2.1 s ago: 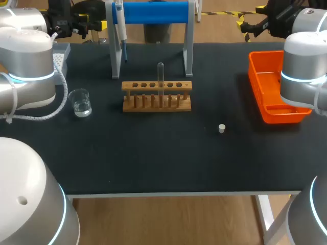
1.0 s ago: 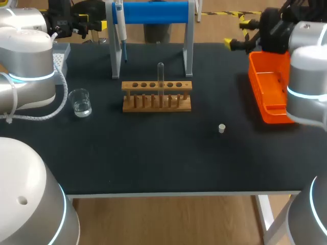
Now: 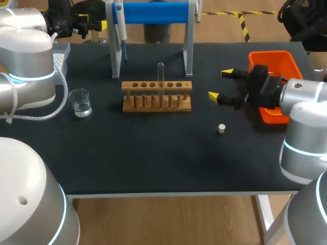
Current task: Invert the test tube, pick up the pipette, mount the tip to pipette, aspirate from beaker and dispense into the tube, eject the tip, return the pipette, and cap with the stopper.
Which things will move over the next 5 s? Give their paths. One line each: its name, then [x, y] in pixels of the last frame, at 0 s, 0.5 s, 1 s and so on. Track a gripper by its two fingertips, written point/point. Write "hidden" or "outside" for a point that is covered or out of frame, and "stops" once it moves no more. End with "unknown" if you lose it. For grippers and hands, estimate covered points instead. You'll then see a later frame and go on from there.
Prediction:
robot's left gripper: [88, 18]/[105, 23] [107, 26]/[123, 39] [122, 64]/[137, 81] [121, 77]/[137, 95] stops
robot's right gripper: [208, 93]/[219, 74] [208, 93]/[219, 75] [208, 93]/[219, 75] [208, 93]/[219, 75] [206, 90]/[216, 70] [196, 75]/[201, 56] [189, 75]/[188, 57] [179, 81]/[177, 63] [169, 83]/[168, 65] [161, 84]/[160, 66] [157, 81]/[156, 67]

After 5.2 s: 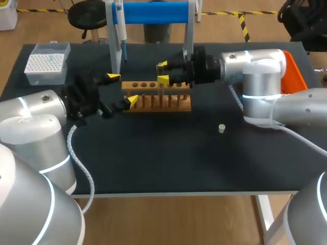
clear glass test tube: [161, 84] [161, 84] [161, 84] [161, 84] [161, 83] [162, 81] [162, 79] [162, 76] [161, 73] [163, 70] [169, 71]
robot's right gripper: [156, 78]/[155, 69] [154, 78]/[154, 69] [153, 78]/[152, 70] [152, 76]/[152, 72] [153, 75]/[153, 71] [154, 72]/[154, 68] [154, 70]/[153, 67] [153, 67]/[153, 63] [152, 63]/[152, 60] [153, 59]/[153, 55] [161, 59]/[161, 55]

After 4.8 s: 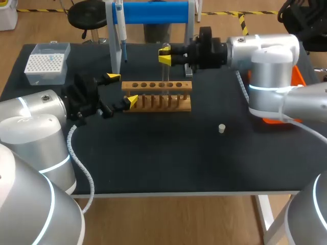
clear glass test tube: [166, 69] [173, 74] [176, 75] [178, 75] [179, 76] [181, 77] [183, 76] stops
robot's left gripper: [121, 78]/[136, 96] [121, 78]/[136, 96] [121, 78]/[136, 96] [121, 78]/[136, 96] [121, 78]/[136, 96] [121, 78]/[136, 96] [121, 78]/[136, 96] [121, 78]/[136, 96] [121, 78]/[136, 96] [125, 69]/[140, 90] [126, 68]/[137, 96]
robot's right gripper: [157, 58]/[157, 54] [166, 63]/[166, 59] [167, 64]/[167, 60] [168, 59]/[168, 58] [170, 56]/[171, 58] [170, 58]/[171, 63] stops

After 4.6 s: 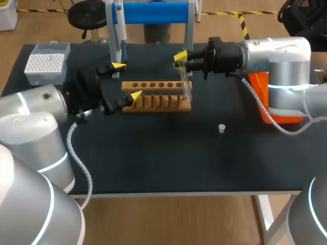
robot's left gripper: [126, 68]/[140, 91] [125, 69]/[135, 98] [130, 73]/[136, 101] [149, 80]/[148, 99] [163, 79]/[163, 98] [176, 78]/[174, 98] [186, 76]/[183, 97] [192, 76]/[189, 96] [194, 84]/[193, 91] stops

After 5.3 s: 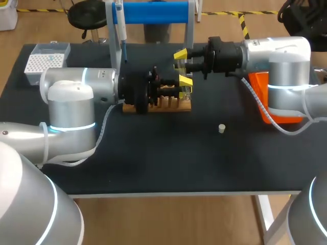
clear glass test tube: [183, 77] [176, 77] [176, 77] [176, 77] [176, 77] [176, 77] [176, 77] [176, 77] [176, 72] [175, 63] [170, 58]
robot's left gripper: [193, 85]/[192, 90] [185, 86]/[185, 91] [185, 86]/[185, 91] [185, 86]/[185, 91] [185, 86]/[185, 91] [185, 86]/[185, 91] [185, 86]/[185, 91] [185, 86]/[185, 91] [185, 76]/[185, 82] [186, 60]/[186, 67] [178, 51]/[178, 57]
robot's right gripper: [172, 57]/[172, 66] [173, 50]/[172, 72] [180, 49]/[179, 68] [203, 59]/[203, 67] [198, 74]/[202, 68] [194, 85]/[199, 72] [183, 92]/[191, 76] [178, 100]/[186, 82] stops

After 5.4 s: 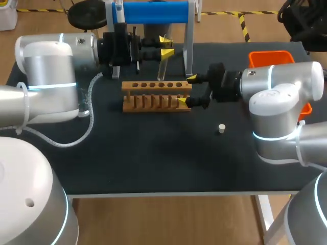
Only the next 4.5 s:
robot's left gripper: [173, 43]/[174, 49] [173, 45]/[174, 50] [173, 38]/[174, 42] stops

